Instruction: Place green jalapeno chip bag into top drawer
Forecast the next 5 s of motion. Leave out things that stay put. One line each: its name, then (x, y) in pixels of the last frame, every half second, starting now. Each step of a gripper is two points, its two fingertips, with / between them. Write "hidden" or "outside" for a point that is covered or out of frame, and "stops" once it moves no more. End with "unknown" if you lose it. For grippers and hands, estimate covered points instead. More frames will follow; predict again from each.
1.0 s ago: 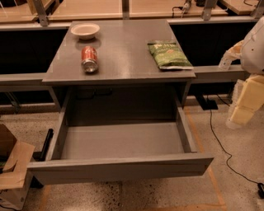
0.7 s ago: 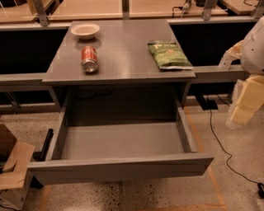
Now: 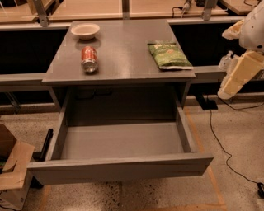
green jalapeno chip bag: (170, 55) (170, 55) (170, 55) (170, 55) (170, 55) (170, 55) (170, 55) (170, 55) (170, 55) (170, 54) (173, 50)
robot gripper with yellow fingers: (222, 95)/(224, 35) (215, 94)/(217, 36) (193, 92)/(197, 37) (175, 80)/(184, 33) (171, 76)/(181, 32) (170, 76)/(182, 34) (170, 72)/(186, 35) (166, 67)/(188, 36) (161, 64)/(185, 37) (158, 63)/(178, 42) (159, 61)/(172, 47)

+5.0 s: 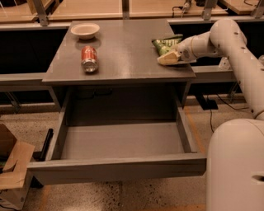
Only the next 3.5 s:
green jalapeno chip bag: (173, 50) (169, 53) (165, 55) (166, 62) (162, 87) (158, 111) (156, 125) (154, 138)
robot gripper with yellow fingers: (159, 61)/(172, 47) (160, 57)/(170, 46) (161, 54)/(167, 44) (162, 60)/(169, 49) (159, 84)/(165, 73) (154, 109)/(161, 96) (150, 122)/(158, 103) (145, 135)/(154, 111)

